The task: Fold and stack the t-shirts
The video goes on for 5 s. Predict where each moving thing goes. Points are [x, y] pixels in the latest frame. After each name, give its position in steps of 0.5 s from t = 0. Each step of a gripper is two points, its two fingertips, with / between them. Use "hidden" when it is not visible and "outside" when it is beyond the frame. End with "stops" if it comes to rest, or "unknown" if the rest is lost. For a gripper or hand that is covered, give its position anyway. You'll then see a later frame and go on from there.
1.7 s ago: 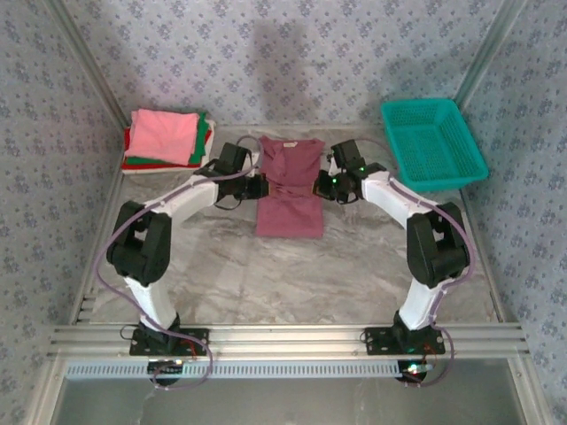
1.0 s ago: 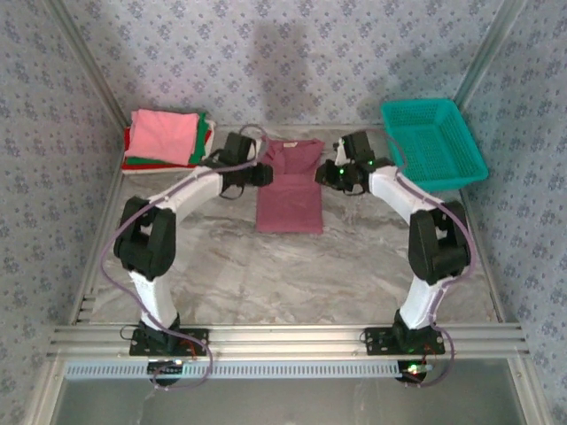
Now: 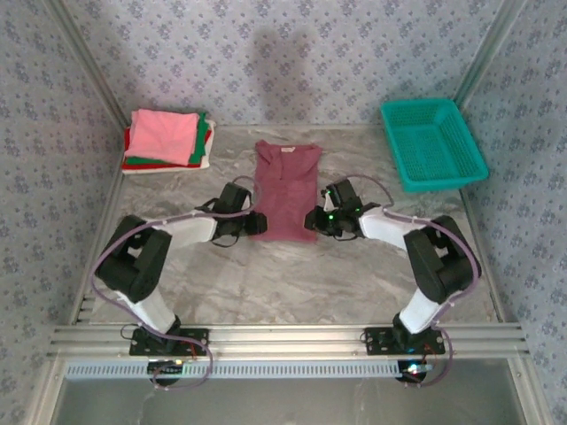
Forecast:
mauve t-shirt: [285, 192] [285, 192] [285, 192] [287, 192] [288, 194] [286, 212] [285, 211] [286, 200] [286, 195] stops
robot's left gripper: [255, 226]/[264, 225] [248, 235]/[262, 232] [251, 234]/[263, 231] [264, 237]/[272, 235] [261, 233]/[261, 233] [254, 268]/[254, 268] [256, 216]/[256, 216] [256, 173]/[265, 172] [261, 177]/[269, 177] [262, 199]/[267, 198] [250, 187]/[264, 183]
robot's right gripper: [306, 225]/[311, 226] [310, 228]/[321, 233] [307, 232]/[318, 238] [307, 233]/[314, 236] [310, 231]/[311, 231] [311, 271]/[311, 271] [314, 220]/[314, 220] [309, 176]/[316, 179] [304, 178]/[305, 178] [300, 198]/[301, 198] [302, 197]/[303, 197]

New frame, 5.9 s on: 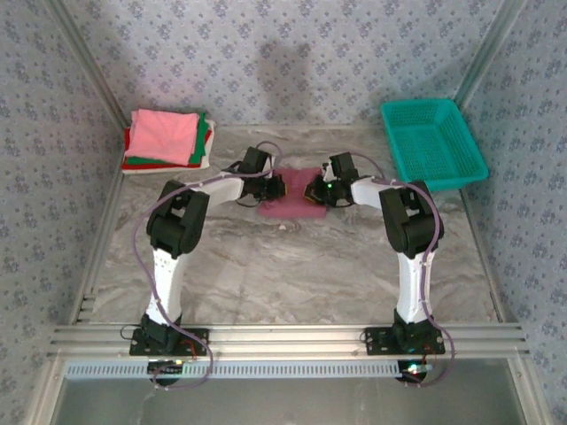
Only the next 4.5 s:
mauve t-shirt: [292, 193] [269, 171] [247, 147] [223, 122] [191, 110] [166, 117] [161, 124] stops
robot's left gripper: [283, 192]/[283, 192] [249, 173]/[251, 173] [242, 139]/[244, 140] [211, 109]/[213, 109] [179, 99]/[181, 100] [138, 110]/[163, 115] [93, 98]/[125, 95] [150, 176]/[184, 169] [151, 210]/[182, 204] [157, 216]/[187, 212]
robot's right gripper: [305, 195]/[306, 195] [310, 152]/[321, 157] [328, 165]/[339, 172] [306, 185]/[326, 188] [285, 194]/[305, 189] [286, 198]/[307, 193] [284, 179]/[307, 171] [353, 177]/[387, 176] [388, 210]/[421, 217] [381, 207]/[412, 210]

